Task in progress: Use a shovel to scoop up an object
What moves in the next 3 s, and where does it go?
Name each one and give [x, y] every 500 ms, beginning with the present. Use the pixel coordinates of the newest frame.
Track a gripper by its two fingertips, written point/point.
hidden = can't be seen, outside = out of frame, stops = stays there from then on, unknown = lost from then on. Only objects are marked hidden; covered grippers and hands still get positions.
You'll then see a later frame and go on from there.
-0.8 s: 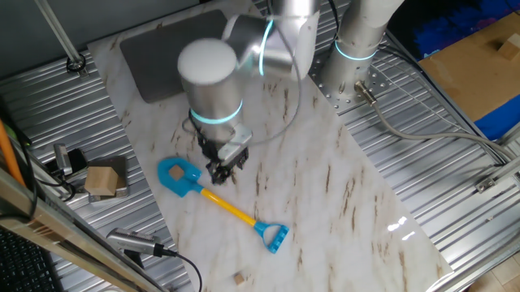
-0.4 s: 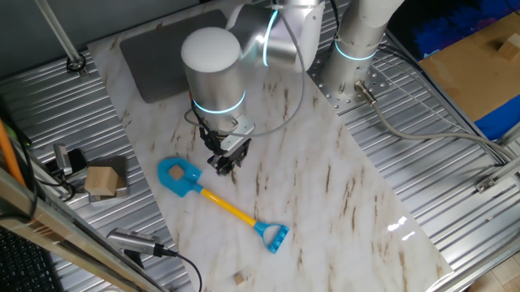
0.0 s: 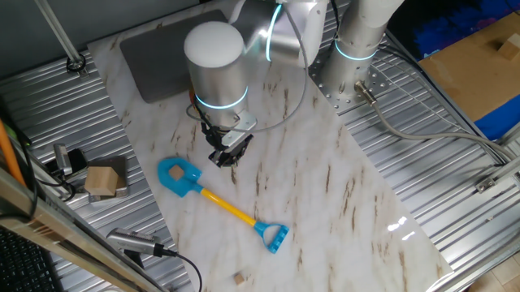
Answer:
gripper: [235, 163]/[233, 165] [233, 165]/[233, 165] [226, 164]/[226, 164] [197, 162]/[197, 162] [190, 153]/[190, 153] [190, 152]/[190, 152] [184, 144]/[184, 144]

